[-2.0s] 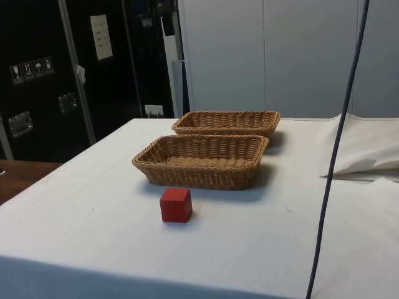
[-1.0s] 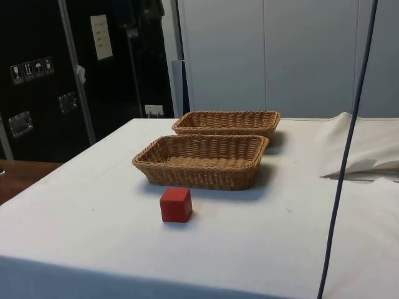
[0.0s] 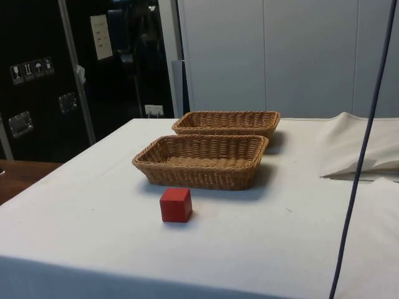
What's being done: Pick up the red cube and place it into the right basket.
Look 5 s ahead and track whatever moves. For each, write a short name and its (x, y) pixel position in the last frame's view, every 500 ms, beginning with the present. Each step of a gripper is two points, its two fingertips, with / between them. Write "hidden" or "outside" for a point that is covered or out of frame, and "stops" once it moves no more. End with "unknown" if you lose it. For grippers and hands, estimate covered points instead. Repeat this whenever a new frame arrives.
black two-finger gripper: (131, 79)/(152, 64) (136, 107)/(156, 89) (141, 126)/(160, 108) (156, 144)/(172, 126) (159, 161)/(174, 142) (159, 177)/(174, 158) (159, 193)/(174, 173) (158, 202)/(173, 181) (163, 199)/(177, 178) (168, 204)/(182, 183) (169, 210)/(183, 189)

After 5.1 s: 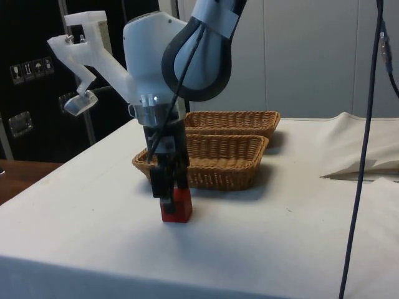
red cube: (176, 205) (175, 202) (174, 190) (174, 173) (177, 158) (179, 145) (182, 134) (188, 124) (194, 116) (200, 112) (205, 110)
black two-finger gripper: (170, 212)/(183, 190) (173, 210)/(179, 196) (171, 198)/(177, 185) (172, 181)/(178, 169) (174, 166)/(180, 154) (177, 152)/(182, 141) (180, 140)/(185, 130) (187, 129)/(191, 120) (192, 121)/(196, 113) (199, 116)/(203, 109) (204, 114)/(207, 107)

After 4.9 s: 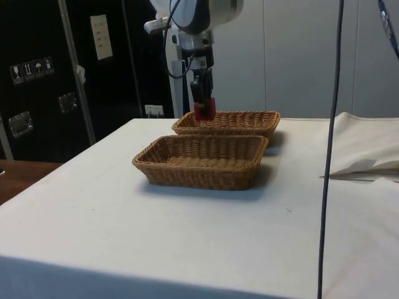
red cube: (205, 109) (207, 112) (208, 115) (209, 116) (209, 116) (210, 117) (216, 122) stops
black two-finger gripper: (204, 113)/(207, 107) (206, 116)/(209, 109) (207, 119)/(210, 112) (208, 121)/(211, 114) (208, 121)/(211, 114) (208, 121)/(211, 114) (206, 118)/(213, 106) (201, 110)/(208, 100) (191, 107)/(199, 96) (180, 104)/(189, 92) (168, 101)/(179, 88)

